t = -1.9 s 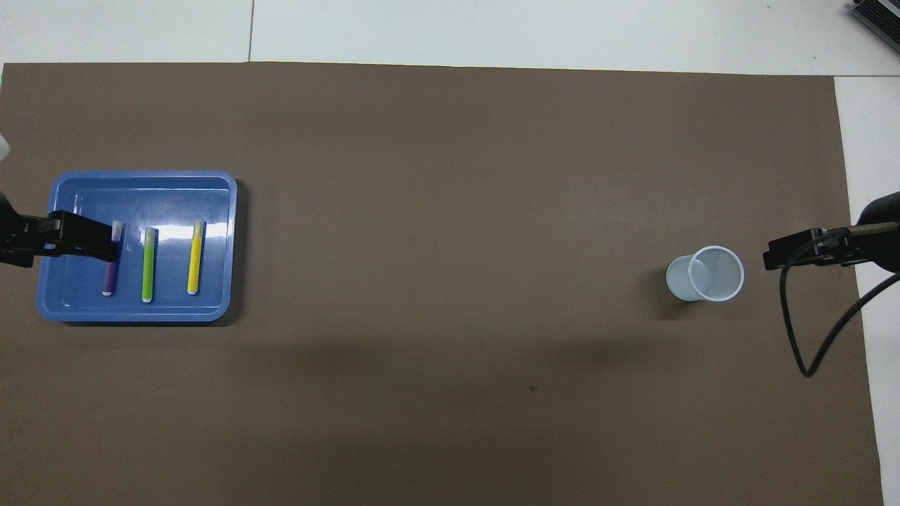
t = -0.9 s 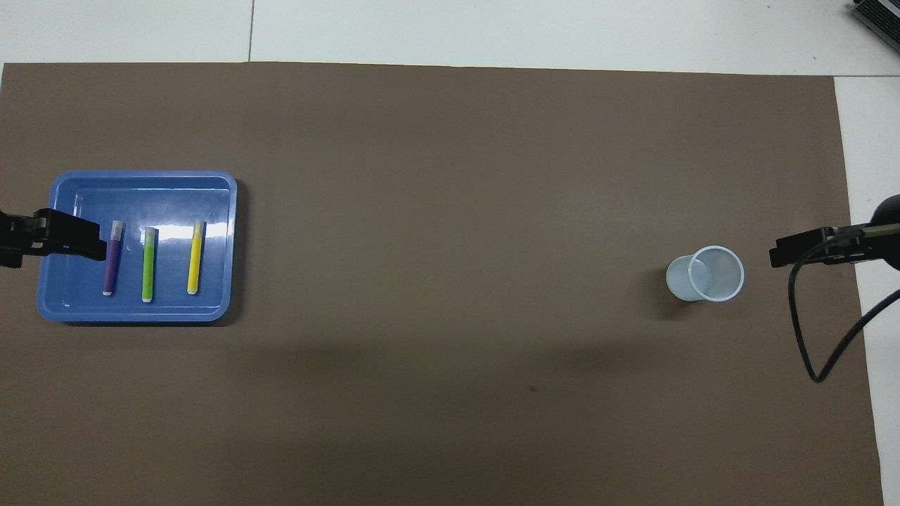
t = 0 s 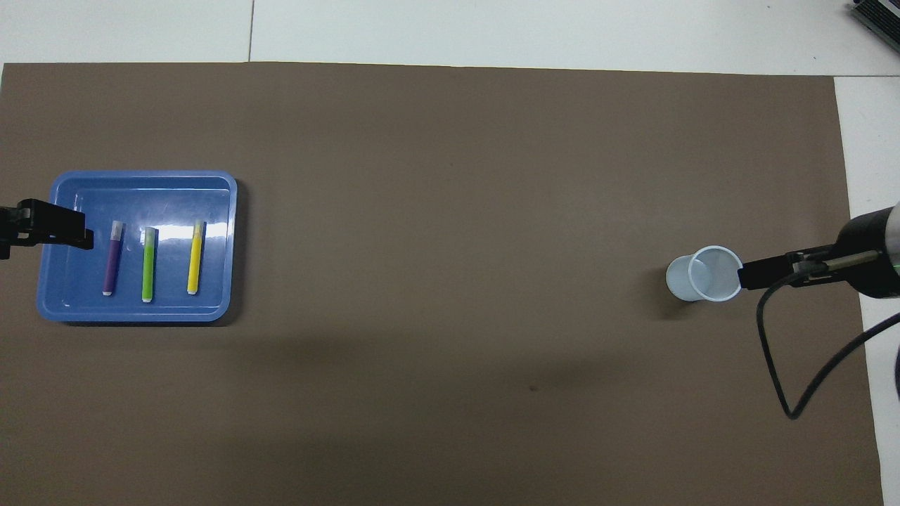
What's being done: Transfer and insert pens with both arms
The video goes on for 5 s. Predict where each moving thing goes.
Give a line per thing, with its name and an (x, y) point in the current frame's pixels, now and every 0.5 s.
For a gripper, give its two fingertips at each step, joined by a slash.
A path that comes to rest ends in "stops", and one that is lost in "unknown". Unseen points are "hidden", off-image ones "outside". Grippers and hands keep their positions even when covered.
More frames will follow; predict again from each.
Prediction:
robot's left gripper: (91, 240)/(13, 249) (116, 243)/(44, 252) (155, 234)/(93, 241) (184, 230)/(133, 236) (201, 230)/(154, 233) (207, 245)/(163, 248) (211, 247)/(171, 249) (212, 246)/(178, 248) (206, 246)/(184, 247) (211, 245)/(200, 246) (210, 245)/(201, 246)
robot's right gripper: (820, 268)/(746, 278) (762, 286)/(695, 309) (751, 286)/(685, 312) (733, 288)/(665, 294) (677, 293)/(618, 273) (616, 302)/(561, 277) (595, 313)/(544, 281) (568, 318)/(521, 281) (547, 320)/(501, 280) (527, 319)/(483, 277) (494, 316)/(452, 272)

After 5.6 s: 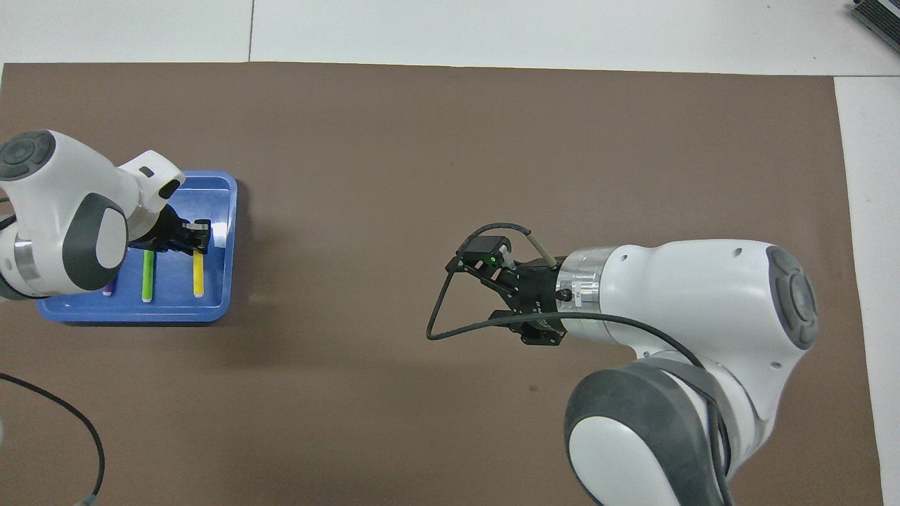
yellow pen: (198, 259) (192, 236) (198, 217) (233, 215) (285, 225) (301, 233) (318, 253) stops
robot's left gripper: (206, 245)/(197, 246) (186, 218)/(177, 223) (196, 200)/(190, 210) (227, 204)/(224, 215) (288, 217)/(285, 229) (298, 226)/(296, 239) (315, 245)/(313, 258) stops
robot's right gripper: (492, 315)/(454, 266) (484, 317)/(449, 264) (477, 321)/(445, 264) (478, 318)/(444, 264) (482, 315)/(438, 275) (486, 310)/(437, 283) (470, 271)/(420, 242) (406, 278)/(355, 246) (386, 270)/(342, 238) (369, 267)/(334, 240) (355, 271)/(327, 252)

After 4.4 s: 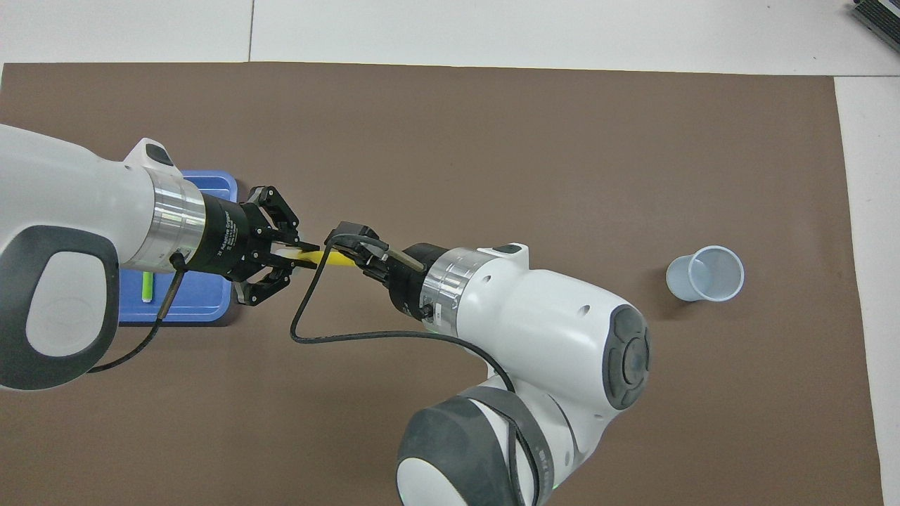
yellow pen: (318, 257) (318, 257) (318, 257) (317, 257) (321, 256) (327, 254) (328, 254) (349, 263) (460, 270) (596, 295) (676, 276)
robot's left gripper: (316, 249)/(315, 261) (317, 249)/(315, 262) (316, 249)/(314, 262) (315, 250)/(313, 262) (315, 250)/(314, 263) (317, 246)/(313, 277) (314, 233)/(307, 291) (297, 220)/(279, 287) (230, 247)/(197, 292) (179, 270)/(135, 294) (167, 258)/(131, 269)
robot's right gripper: (370, 266)/(334, 239) (357, 273)/(326, 251) (351, 268)/(330, 253) (344, 265)/(333, 257) (344, 265)/(333, 257) (349, 261)/(338, 253) (349, 261)/(339, 253) (363, 269)/(351, 262) (473, 263)/(461, 261) (631, 292)/(619, 296) (718, 280)/(708, 289)

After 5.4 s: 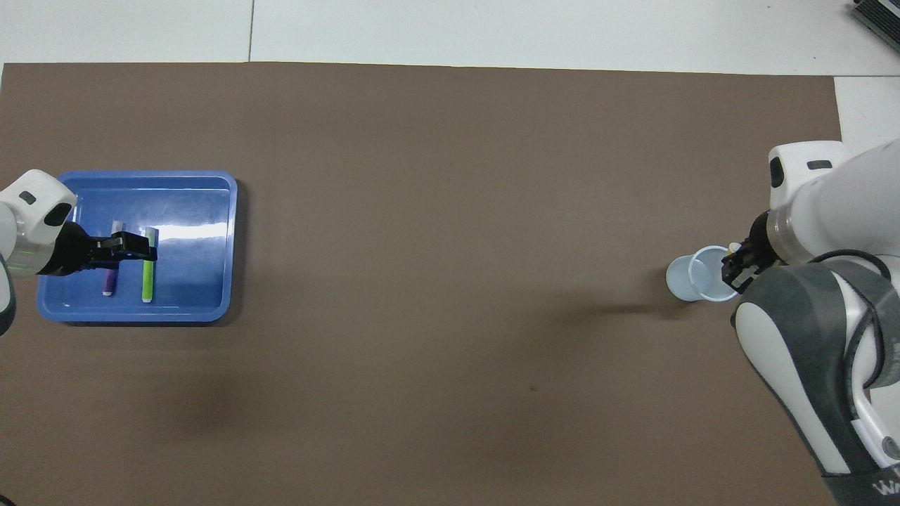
yellow pen: (737, 261) (738, 259) (717, 266) (708, 270) (700, 274) hidden hidden hidden hidden hidden hidden
green pen: (149, 264) (149, 264) (149, 264) (149, 264) (148, 264) (146, 264) (142, 264) (135, 257) (150, 236) (189, 210) (243, 215)
robot's left gripper: (158, 254)/(123, 262) (163, 246)/(124, 253) (170, 244)/(132, 252) (168, 250)/(133, 253) (169, 253)/(137, 256) (156, 255)/(145, 256) (156, 256)/(147, 257) (141, 246)/(132, 248) (155, 221)/(147, 228) (185, 199)/(182, 210) (239, 204)/(238, 216)
robot's right gripper: (742, 253)/(733, 263) (747, 247)/(738, 256) (728, 255)/(720, 264) (756, 250)/(721, 290) (709, 277)/(658, 300) (636, 303)/(580, 294) (617, 301)/(565, 277) (609, 299)/(558, 271) (597, 295)/(548, 262) (587, 278)/(545, 238) (577, 272)/(539, 227)

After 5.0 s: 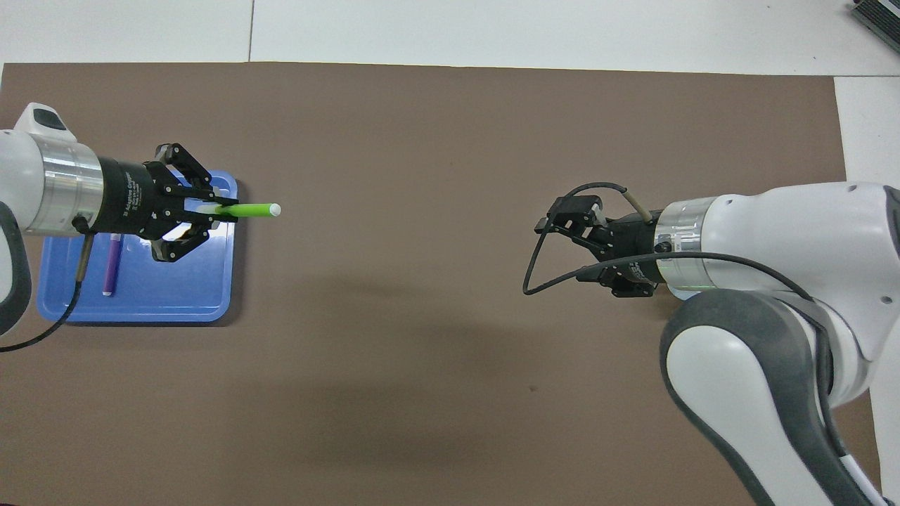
green pen: (238, 211) (293, 253) (322, 275) stops
robot's left gripper: (233, 202)/(233, 214) (291, 248)/(291, 260) (323, 272)/(323, 284) stops
robot's right gripper: (580, 272)/(541, 228) (564, 273)/(528, 226) (515, 277)/(485, 223) (419, 316)/(381, 266) (396, 314)/(359, 265) (376, 295)/(347, 256) (356, 295)/(336, 268) (360, 289)/(342, 264) (356, 284)/(344, 268) stops

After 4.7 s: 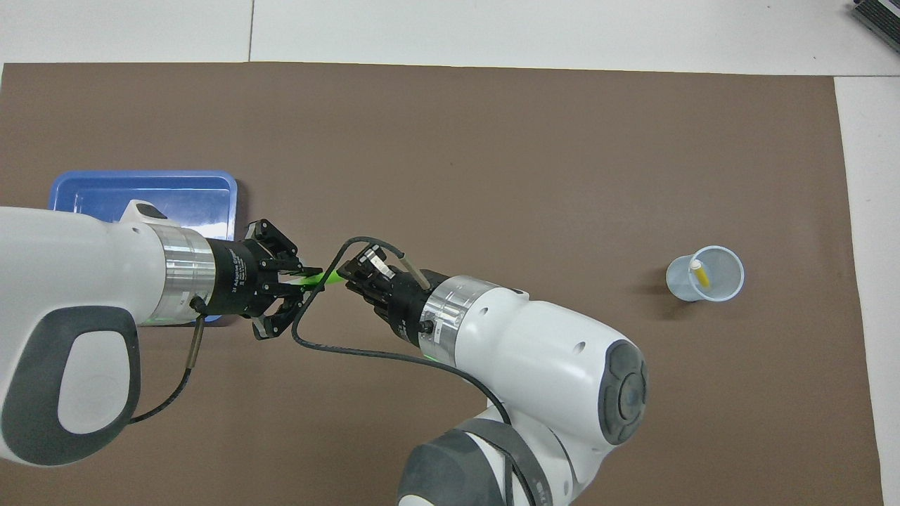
green pen: (323, 278) (323, 278) (323, 278) (323, 277) (322, 272) (352, 288) (455, 326) (556, 341) (670, 316) (717, 272) (712, 264)
robot's left gripper: (320, 272)/(322, 284) (320, 272)/(321, 284) (319, 272)/(321, 284) (319, 271)/(320, 285) (310, 249)/(317, 309) (310, 248)/(315, 312) (275, 269)/(249, 327) (185, 279)/(148, 314) (137, 285)/(93, 301) (122, 268)/(78, 275) (121, 253)/(77, 253)
robot's right gripper: (354, 280)/(347, 270) (354, 280)/(347, 270) (353, 280)/(346, 270) (354, 278)/(347, 268) (358, 271)/(351, 261) (379, 281)/(371, 273) (476, 313)/(465, 310) (605, 320)/(594, 324) (671, 292)/(662, 301) (724, 250)/(719, 261) (721, 247)/(715, 257)

